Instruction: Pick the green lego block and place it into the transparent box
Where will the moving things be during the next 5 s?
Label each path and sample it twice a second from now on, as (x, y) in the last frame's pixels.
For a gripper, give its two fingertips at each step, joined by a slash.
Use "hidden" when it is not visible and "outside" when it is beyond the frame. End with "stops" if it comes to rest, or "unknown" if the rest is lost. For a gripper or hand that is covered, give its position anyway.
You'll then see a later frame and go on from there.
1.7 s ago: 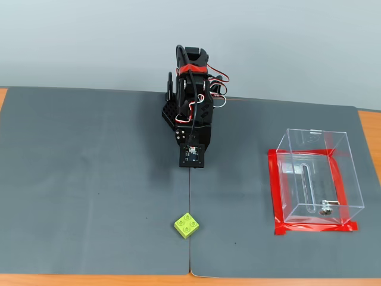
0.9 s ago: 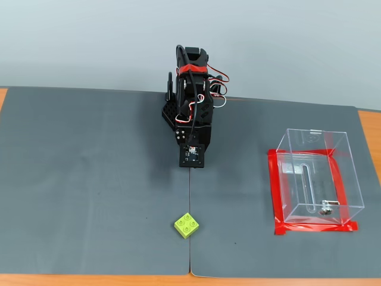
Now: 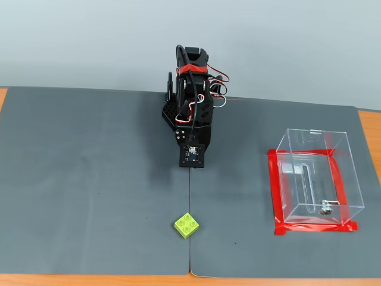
gripper: (188, 168)/(188, 168) (188, 168)/(188, 168) (188, 168)/(188, 168) (189, 168)/(189, 168) (190, 180)/(190, 180) (189, 196)/(189, 196) (189, 201)/(189, 201) (188, 209)/(196, 220) (188, 216)/(203, 237) (199, 216)/(217, 236) (196, 216)/(213, 236)

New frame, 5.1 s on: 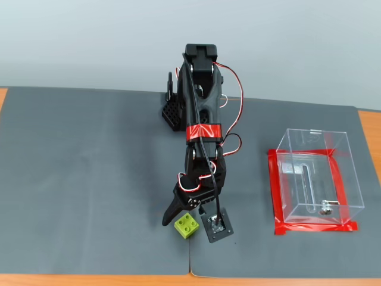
green lego block: (186, 225) (186, 225) (186, 225) (186, 225) (186, 225) (186, 225) (191, 225) (192, 225) (197, 220) (232, 203) (291, 175)
gripper: (195, 215)/(211, 236) (195, 215)/(211, 236) (195, 217)/(211, 237) (195, 220)/(211, 241) (195, 220)/(211, 241) (194, 220)/(210, 241) (192, 221)/(199, 230) (192, 221)/(198, 229) (197, 221)/(204, 229) (225, 209)/(231, 213) (291, 177)/(301, 179)

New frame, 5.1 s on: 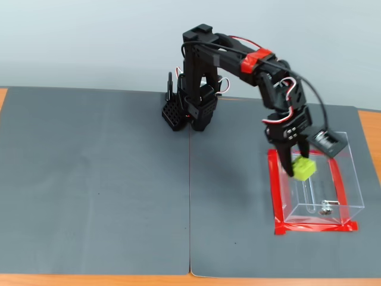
green lego block: (304, 169) (329, 153) (327, 163) (316, 194) stops
gripper: (299, 170)/(310, 171) (323, 153)/(334, 153) (322, 162)/(333, 162) (323, 161)/(342, 162) (324, 154)/(324, 154) (261, 154)/(262, 154) (198, 152)/(198, 152) (193, 160)/(193, 160) (181, 175)/(181, 175) (185, 178)/(185, 178) (187, 168)/(187, 168)

